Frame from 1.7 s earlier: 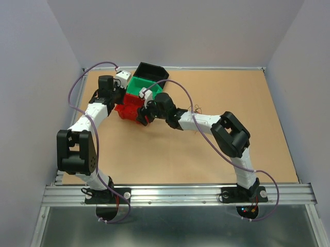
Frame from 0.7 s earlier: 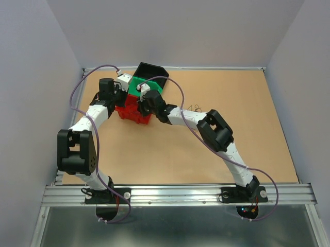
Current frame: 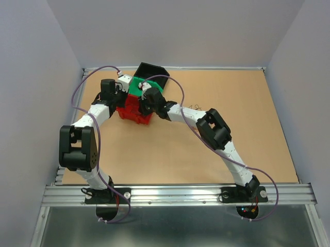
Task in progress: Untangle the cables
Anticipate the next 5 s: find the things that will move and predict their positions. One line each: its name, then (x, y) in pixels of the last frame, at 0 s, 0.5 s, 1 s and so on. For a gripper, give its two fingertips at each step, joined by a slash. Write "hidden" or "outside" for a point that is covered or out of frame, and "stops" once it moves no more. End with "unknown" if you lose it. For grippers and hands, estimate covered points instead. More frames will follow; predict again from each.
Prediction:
black cable: (197, 117) (197, 117) (197, 117) (197, 117) (197, 117) (197, 117) (193, 119) (180, 123) (167, 128) stops
orange cable: (196, 123) (196, 123) (196, 123) (196, 123) (196, 123) (196, 123) (193, 124) (182, 128) (170, 132) stops
orange cable: (196, 122) (196, 122) (196, 122) (196, 122) (196, 122) (196, 122) (193, 123) (181, 127) (169, 131) stops
grey cable: hidden hidden (199, 124) (199, 124) (199, 124) (199, 124) (196, 125) (183, 128) (171, 131) stops
robot's left gripper: (125, 100)/(125, 100) (124, 99)/(124, 99) (126, 101)/(126, 101) (131, 109)/(131, 109) (127, 105)/(131, 107) (122, 99)/(132, 105) (119, 94)/(133, 101) (126, 96)/(139, 105) (140, 99)/(150, 110) (155, 100)/(163, 112) (160, 115)/(164, 123)
robot's right gripper: (139, 110)/(140, 110) (136, 109)/(139, 107) (143, 109)/(148, 106) (159, 97)/(165, 96) (183, 105)/(190, 105) (194, 100)/(206, 103) (196, 107)/(205, 109) (187, 116)/(187, 116) (167, 118)/(178, 115) (176, 111)/(186, 110) (178, 109)/(189, 108)

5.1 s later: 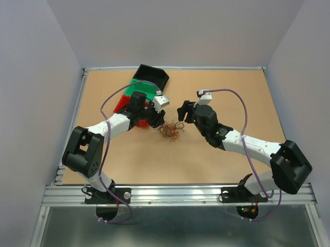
black cable: (169, 128) (165, 126) (162, 123) (162, 116) (168, 103) (159, 83) (154, 97) (151, 105) (136, 104) (136, 112) (136, 112)
orange cable: (170, 132) (167, 130) (164, 128) (164, 121) (170, 109) (179, 99) (178, 116) stops
orange cable: (169, 131) (167, 129) (163, 127) (164, 120) (170, 109) (178, 99) (176, 116) stops
grey cable: (171, 131) (168, 130) (165, 128) (165, 122) (170, 112) (182, 103) (178, 118) stops
robot's left gripper: (160, 116)/(164, 122) (162, 117)/(162, 117) (162, 112)/(162, 112) (165, 106)/(165, 106) (163, 75)/(163, 75) (144, 63)/(144, 63) (153, 83)/(153, 83) (154, 85)/(154, 85) (132, 91)/(132, 91) (124, 101)/(124, 101) (128, 102)/(131, 104)
robot's right gripper: (178, 108)/(189, 108) (177, 110)/(188, 110) (164, 120)/(174, 116) (160, 120)/(169, 116) (169, 116)/(169, 115) (196, 108)/(196, 108) (193, 107)/(204, 110) (189, 108)/(199, 109) (189, 108)/(199, 109) (188, 109)/(198, 110) (187, 110)/(197, 111)

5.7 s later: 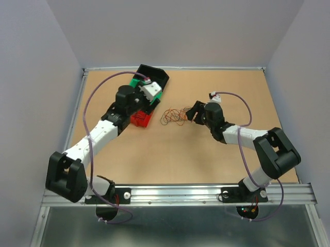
orange cable: (178, 116) (178, 116) (178, 116) (177, 116) (177, 120) (176, 118) (161, 98) (165, 76) (160, 80) (148, 85) (141, 84)
orange cable: (175, 116) (175, 116) (175, 116) (175, 117) (176, 123) (175, 128) (171, 129) (168, 129) stops
grey cable: (176, 117) (176, 117) (176, 117) (175, 118) (175, 124) (176, 131) (175, 133) (173, 133) stops
robot's left gripper: (147, 91)/(157, 102) (171, 101)/(177, 110) (171, 108)/(172, 109) (172, 109)/(172, 109) (177, 107)/(177, 107) (176, 105)/(176, 105) (164, 48)/(164, 48) (156, 42)/(156, 42) (153, 43)/(153, 43) (133, 60)/(133, 60) (119, 50)/(119, 50)
robot's right gripper: (187, 112)/(196, 115) (189, 113)/(198, 116) (189, 112)/(198, 116) (184, 110)/(194, 112) (181, 109)/(189, 109) (174, 118)/(182, 117) (180, 117)/(180, 117) (183, 105)/(191, 106) (185, 107)/(194, 108) stops

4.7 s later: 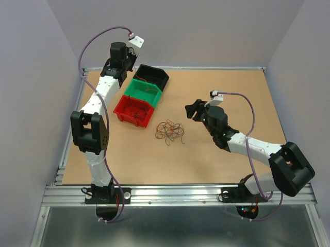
orange cable: (147, 85) (139, 84) (141, 86) (143, 89) (142, 89) (142, 89) hidden (142, 89) stops
robot's left gripper: (130, 60)/(130, 60) (116, 50)/(116, 50) (136, 66)/(136, 66) (143, 83)/(143, 83) (141, 89)/(142, 90) (137, 77)/(145, 86) (161, 100)/(167, 112) (160, 121)/(162, 127) (161, 131)/(161, 131) (162, 124)/(162, 124) (158, 121)/(161, 129)
robot's right gripper: (186, 105)/(195, 106) (186, 105)/(195, 106) (186, 105)/(195, 106) (186, 106)/(195, 106) (186, 107)/(195, 108) (186, 110)/(195, 111) (186, 111)/(195, 111) (186, 110)/(195, 111) (186, 111)/(195, 111) (178, 117)/(187, 117) (175, 120)/(183, 119)

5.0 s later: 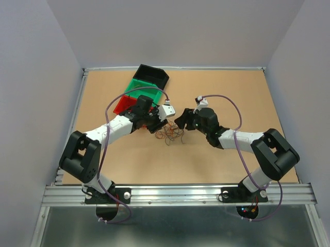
orange cable: (168, 129) (168, 132) (168, 132) (168, 131) (167, 129) (169, 119) (162, 85) (163, 73) (167, 70) (162, 61) (150, 56)
grey cable: (172, 133) (172, 135) (171, 136) (170, 136) (170, 136) (171, 133) (164, 109) (166, 111) (168, 120) (168, 118) (188, 107)
robot's left gripper: (158, 121)/(161, 129) (159, 131)/(159, 131) (161, 126)/(161, 126) (161, 123)/(161, 123) (161, 121)/(161, 121) (158, 103)/(158, 103) (157, 54)/(157, 54) (161, 50)/(161, 50) (165, 47)/(165, 47) (157, 28)/(157, 28) (126, 18)/(126, 18)
robot's right gripper: (175, 120)/(183, 119) (175, 120)/(183, 119) (172, 121)/(180, 120) (165, 125)/(171, 122) (168, 121)/(168, 121) (178, 118)/(179, 118) (182, 113)/(191, 113) (175, 109)/(186, 103) (161, 99)/(169, 89) (170, 117)/(170, 117) (190, 106)/(190, 106)

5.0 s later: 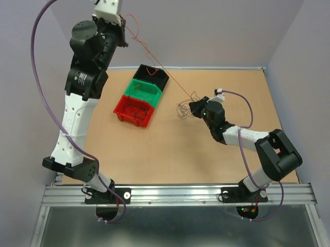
orange cable: (151, 56) (112, 46) (93, 37) (132, 44) (130, 49) (133, 50) (131, 36) (131, 39) (135, 40) (136, 43) (135, 35)
grey cable: (188, 107) (202, 110) (220, 117) (219, 123) stops
robot's left gripper: (122, 18)/(122, 18) (77, 0)/(77, 0) outside outside (119, 18)/(119, 18) (126, 29)/(126, 29) outside outside (121, 4)/(121, 4) (124, 8)/(124, 8) outside
robot's right gripper: (192, 105)/(192, 105) (213, 116)/(214, 117) (216, 107)/(228, 117) (213, 105)/(225, 112) (210, 105)/(222, 112) (209, 105)/(221, 112) (208, 106)/(220, 112) stops

